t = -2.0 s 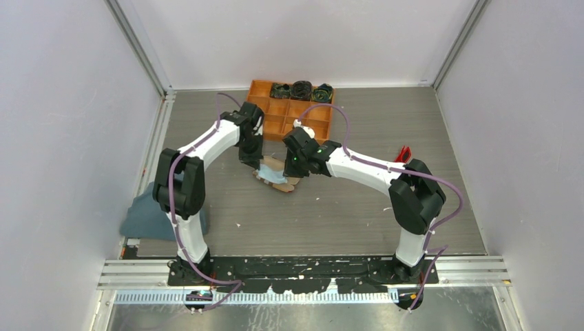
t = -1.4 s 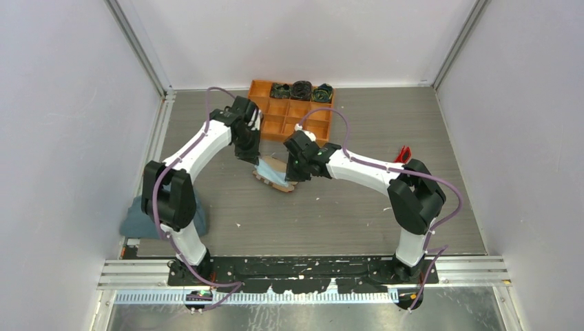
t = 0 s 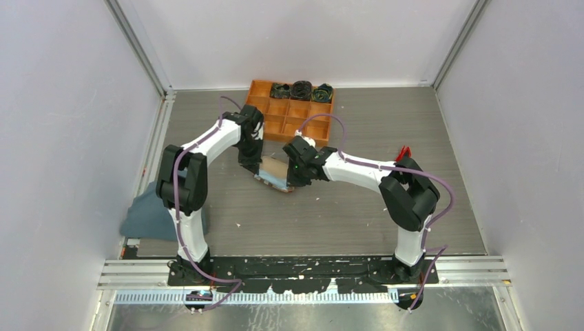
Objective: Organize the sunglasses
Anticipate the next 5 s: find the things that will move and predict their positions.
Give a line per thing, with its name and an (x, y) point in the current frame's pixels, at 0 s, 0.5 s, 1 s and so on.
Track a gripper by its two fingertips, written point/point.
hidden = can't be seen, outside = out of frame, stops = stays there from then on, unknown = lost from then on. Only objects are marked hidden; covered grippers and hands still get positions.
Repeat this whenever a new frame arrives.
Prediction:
robot's left gripper: (257, 173)/(258, 173) (257, 182)/(257, 182) (256, 186)/(257, 186) (256, 186)/(256, 186) (254, 184)/(258, 184) (252, 183)/(259, 183) (250, 183)/(259, 182) (250, 183)/(259, 182) (250, 183)/(258, 183) (249, 182)/(257, 182) (247, 172)/(256, 172)
robot's right gripper: (289, 184)/(289, 184) (291, 189)/(291, 189) (291, 187)/(291, 187) (292, 185)/(292, 185) (291, 187)/(292, 187) (291, 187)/(291, 187) (290, 187)/(291, 187) (287, 186)/(292, 186) (291, 183)/(299, 183) (293, 185)/(302, 186) (305, 171)/(316, 173)

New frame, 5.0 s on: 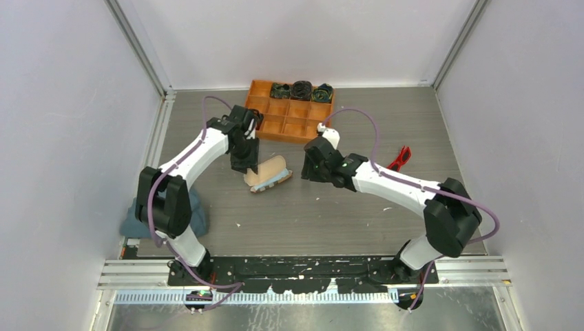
red sunglasses: (398, 162) (398, 162) (398, 162) (398, 162) (381, 163) (345, 180) (327, 187) (319, 190) (320, 186) stops
robot's left gripper: (247, 172)/(256, 172) (271, 164)/(281, 165) (279, 178)/(289, 178) (278, 178)/(287, 179) (276, 179)/(285, 179) (265, 177)/(275, 176) (248, 179)/(257, 176) (241, 172)/(249, 168) (247, 170)/(255, 166) (243, 170)/(261, 165) (250, 158)/(265, 161)
robot's right gripper: (304, 171)/(315, 173) (387, 148)/(403, 161) (395, 150)/(410, 165) (392, 158)/(405, 168) (382, 161)/(389, 166) (334, 181)/(341, 181) (322, 186)/(329, 186) (316, 188)/(323, 187) stops

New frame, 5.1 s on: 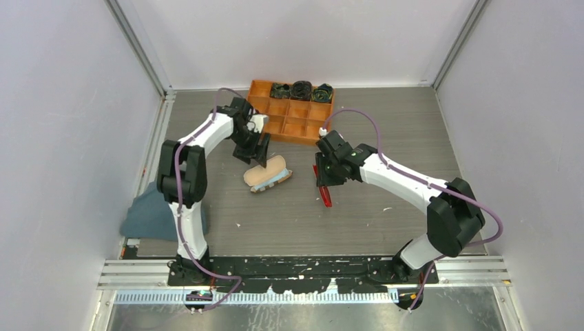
plaid glasses case: (267, 174) (273, 179) (285, 180) stops
light blue cleaning cloth: (271, 180) (277, 184) (290, 179) stops
red sunglasses: (323, 186) (324, 186) (308, 178) (298, 175) (299, 176) (327, 180) (352, 193) (348, 191) (338, 186) (332, 181) (331, 179)
robot's left gripper: (251, 163)/(265, 166) (260, 176)/(273, 176) (271, 184)/(283, 182) (269, 179)/(281, 177) (271, 177)/(283, 174) stops
robot's right gripper: (318, 184)/(326, 184) (319, 184)/(328, 184) (304, 176)/(312, 177) (295, 173)/(303, 174) (290, 174)/(298, 175) (331, 178)/(340, 179) (339, 189)/(358, 192) (341, 194)/(360, 200) (324, 195)/(343, 202) (306, 173)/(324, 177) (326, 183)/(341, 173)

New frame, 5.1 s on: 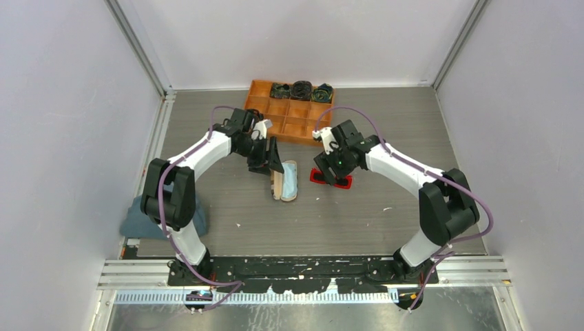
red sunglasses: (331, 179) (331, 179) (331, 179) (330, 178) (330, 163) (308, 161) (297, 167) (292, 173) (292, 177) stops
robot's right gripper: (326, 182)/(340, 171) (327, 188)/(337, 175) (329, 186)/(336, 177) (327, 181)/(331, 175) (327, 169)/(333, 166) (304, 159)/(310, 160) (290, 169)/(297, 171) (286, 175)/(293, 177) (286, 176)/(293, 178) (289, 179)/(296, 181) (287, 178)/(299, 181)

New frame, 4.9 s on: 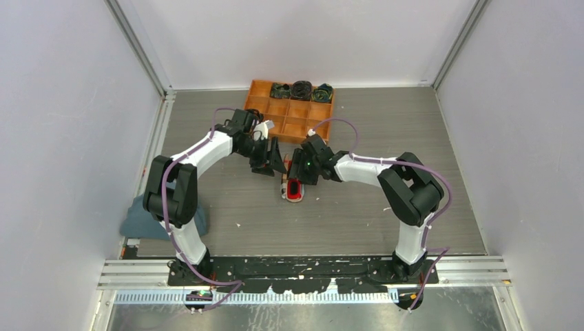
robot's right gripper: (286, 178)/(299, 181) (290, 177)/(301, 180) (292, 177)/(301, 180) (300, 167)/(310, 171) (303, 169)/(308, 171) (295, 150)/(298, 152) (294, 154)/(296, 155) (294, 157)/(296, 158) (295, 158)/(297, 159) (311, 158)/(315, 161) (302, 174)/(306, 176)

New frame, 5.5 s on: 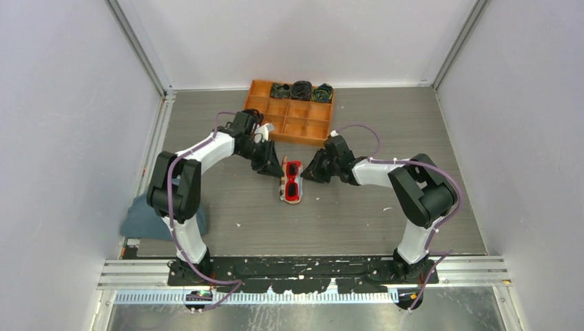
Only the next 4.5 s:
plaid glasses case: (291, 182) (294, 181) (297, 181) (306, 178) (309, 177) (310, 177) (310, 176) (310, 177) stops
light blue cleaning cloth: (295, 182) (298, 182) (301, 182) (309, 177) (313, 176) hidden hidden hidden hidden hidden
red sunglasses: (292, 181) (295, 181) (298, 181) (307, 178) stops
robot's left gripper: (281, 176)/(284, 175) (286, 176)/(289, 175) (289, 179)/(292, 178) (293, 184)/(296, 184) stops
robot's right gripper: (301, 175)/(305, 177) (300, 178)/(303, 180) (305, 176)/(308, 178) (315, 170)/(319, 172) (320, 167)/(325, 169) (313, 170)/(317, 171) (311, 170)/(315, 171) (311, 172)/(314, 173) (308, 174)/(311, 176) (306, 177)/(309, 179)

